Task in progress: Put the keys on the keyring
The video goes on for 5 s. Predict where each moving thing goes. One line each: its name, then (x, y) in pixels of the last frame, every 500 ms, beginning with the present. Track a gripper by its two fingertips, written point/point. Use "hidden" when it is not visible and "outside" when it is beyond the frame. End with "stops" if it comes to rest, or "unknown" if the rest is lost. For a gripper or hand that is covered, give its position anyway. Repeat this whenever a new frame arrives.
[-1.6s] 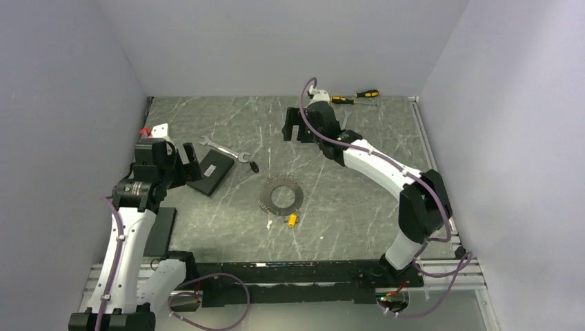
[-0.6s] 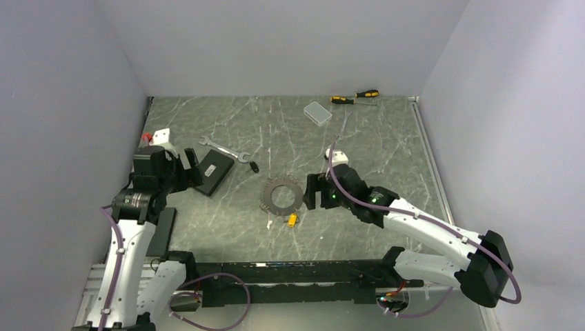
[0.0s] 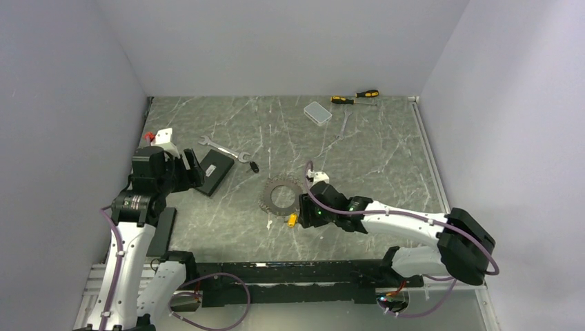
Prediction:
large metal keyring disc: (282, 196) (282, 196) (282, 196) (282, 196) (282, 196) (282, 195) (282, 195) (293, 189) stops
key with yellow tag: (292, 220) (292, 220) (292, 220) (292, 220) (292, 220) (292, 220) (292, 218) (309, 204) stops
robot's left gripper: (182, 175)/(204, 171) (186, 173)/(206, 170) (190, 174)/(211, 172) (189, 174)/(210, 172) (187, 179)/(208, 177) (188, 179)/(208, 177) (189, 180)/(209, 177) (189, 180)/(208, 177) (189, 180)/(209, 177) (190, 180)/(213, 177) (215, 175)/(233, 172)
robot's right gripper: (299, 219)/(311, 217) (291, 217)/(301, 215) (288, 220)/(298, 218) (306, 239)/(328, 232) (292, 220)/(310, 216) (290, 205)/(301, 203) (296, 204)/(297, 204) (311, 188)/(314, 188) (305, 190)/(321, 191) (286, 178)/(303, 177) (299, 185)/(317, 183)

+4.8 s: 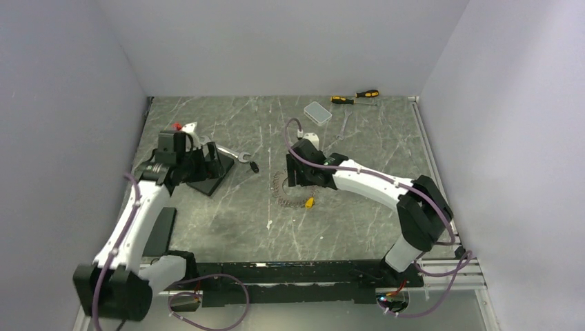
robot's left gripper: (202, 175)/(224, 171) (249, 174)/(261, 174) (268, 186)/(279, 189) (269, 181)/(282, 186) (242, 172)/(260, 182) stops
robot's right gripper: (292, 180)/(310, 178) (314, 193)/(331, 192) (321, 198)/(338, 197) (321, 191)/(336, 191) (312, 188)/(322, 188) (303, 189)/(313, 189) (298, 201)/(307, 202) (303, 201)/(304, 201) (302, 199)/(311, 199) stops

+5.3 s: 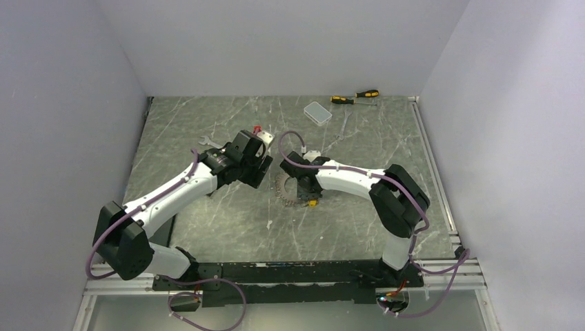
large metal keyring disc: (296, 187) (296, 187) (296, 187) (303, 185) (314, 183) (314, 182) (297, 191) (289, 205) (288, 214) (288, 220) (293, 219)
key with yellow tag: (314, 202) (314, 202) (314, 202) hidden hidden hidden (290, 194) (290, 197) (292, 203) (293, 206) (298, 207)
robot's left gripper: (241, 169)/(258, 178) (241, 169)/(258, 179) (241, 168)/(258, 178) (241, 169)/(258, 178) (239, 164)/(257, 174) (248, 158)/(267, 173) (265, 174)/(272, 194) (278, 189)/(278, 203) (282, 193)/(281, 204) (282, 197)/(281, 207) (275, 181)/(280, 198)
robot's right gripper: (308, 198)/(309, 198) (310, 197)/(311, 197) (311, 198)/(314, 198) (314, 193)/(314, 193) (321, 176)/(321, 176) (321, 162)/(321, 162) (306, 184)/(306, 184) (294, 199)/(294, 198) (288, 203)/(288, 203) (287, 203)/(287, 202) (292, 203)/(292, 202)

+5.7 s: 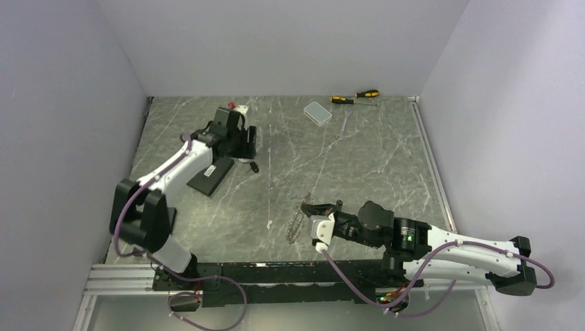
large metal keyring disc: (299, 219) (297, 223) (297, 225) (295, 227) (294, 228) (293, 229) (296, 230) (295, 231) stops
key with yellow tag: (304, 208) (302, 212) (299, 214) (298, 216) (298, 217) stops
robot's left gripper: (240, 153)/(256, 155) (245, 164)/(257, 165) (251, 167)/(256, 168) (252, 166)/(252, 166) (245, 166)/(261, 171) (251, 161)/(260, 164) (256, 161)/(257, 161) (249, 161)/(263, 166) (248, 161)/(257, 165) stops
robot's right gripper: (301, 207)/(301, 206) (301, 213)/(301, 213) (300, 216)/(300, 215) (299, 216)/(299, 215) (297, 217)/(298, 217) (297, 220)/(297, 219) (297, 220)/(297, 219) (296, 221)/(296, 220) stops

